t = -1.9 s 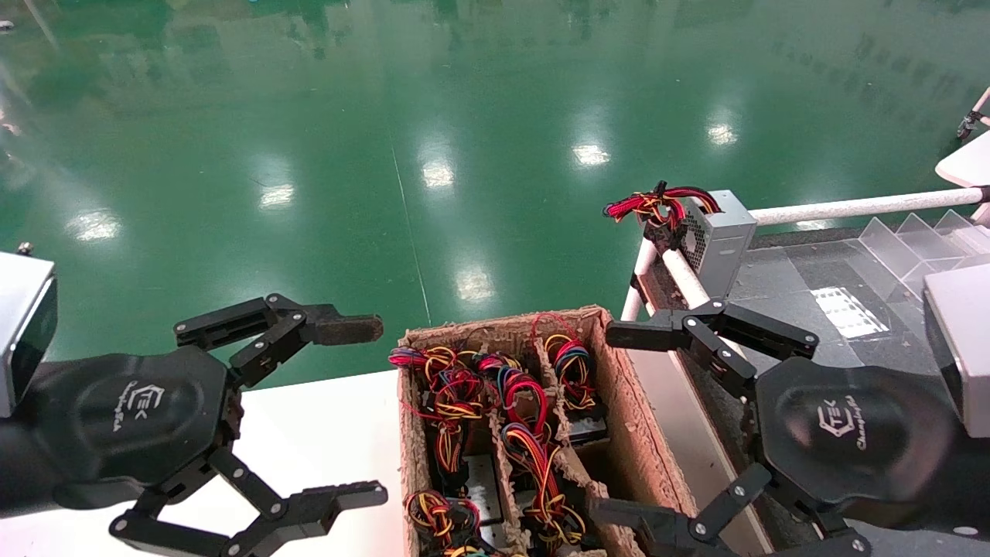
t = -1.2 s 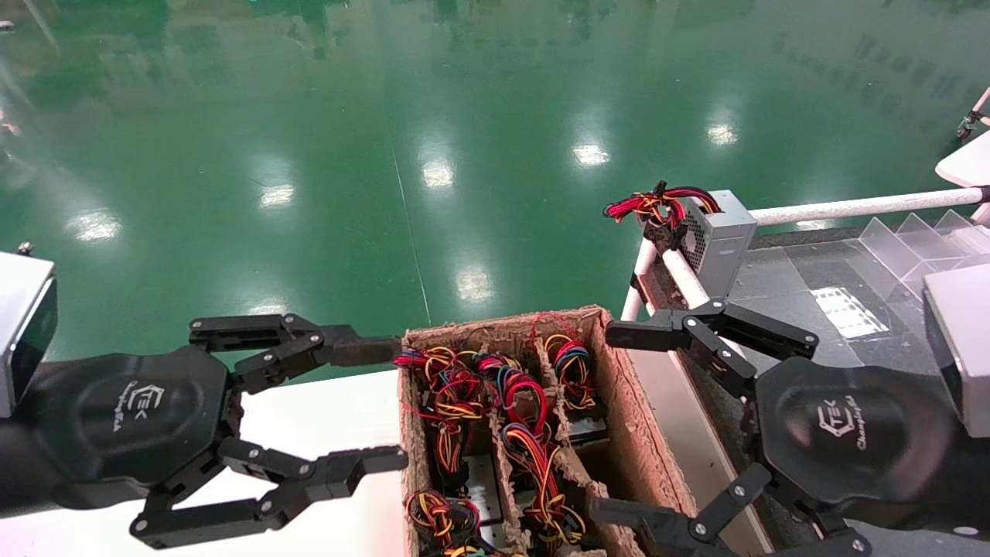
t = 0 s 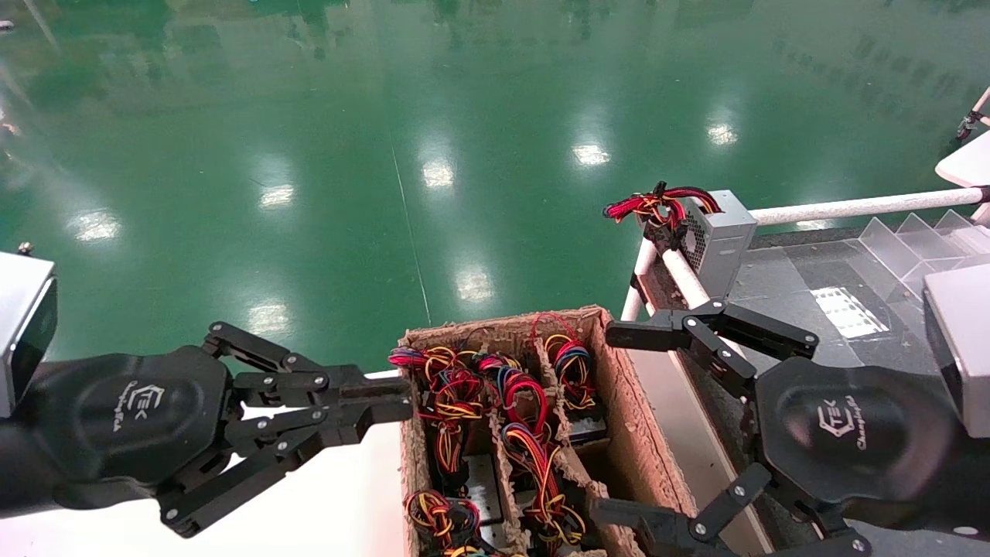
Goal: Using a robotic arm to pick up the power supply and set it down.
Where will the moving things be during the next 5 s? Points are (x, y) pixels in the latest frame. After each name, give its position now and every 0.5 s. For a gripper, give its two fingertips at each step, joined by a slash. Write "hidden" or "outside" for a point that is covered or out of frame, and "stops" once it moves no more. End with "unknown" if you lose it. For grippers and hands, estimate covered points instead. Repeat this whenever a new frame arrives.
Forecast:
gray power supply with colored wires: (577, 407) (577, 407) (577, 407) (577, 407) (577, 407) (577, 407) (577, 407) (577, 403) (579, 389) (587, 337) (607, 261)
robot's left gripper: (411, 407)/(411, 395) (409, 424)/(409, 379) (396, 464)/(397, 348) (379, 494)/(383, 330) stops
robot's right gripper: (597, 506)/(605, 366) (598, 468)/(613, 352) (592, 391)/(614, 315) (586, 388)/(595, 317) (582, 382)/(583, 315) (577, 374)/(576, 316) (569, 359)/(567, 323) (564, 345)/(563, 331) (562, 309)/(563, 301) (578, 245)/(579, 239) (618, 131)/(620, 124)

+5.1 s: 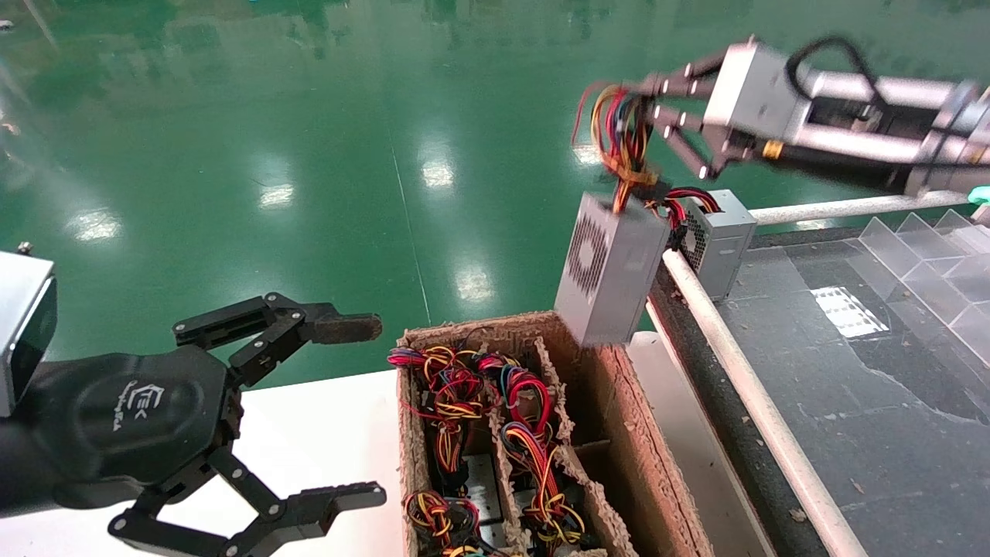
gray power supply with colored wires: (613, 243) (700, 120) (835, 118) (858, 182) (799, 222) (774, 222) (761, 226) stops
robot's right gripper: (629, 105)/(631, 98) outside outside (901, 73)/(905, 67) (826, 124)/(829, 118) (780, 127)/(782, 121) (759, 139)/(761, 134) (762, 149)/(766, 138) (762, 171)/(774, 140) (771, 161)/(797, 102) (769, 131)/(813, 61)

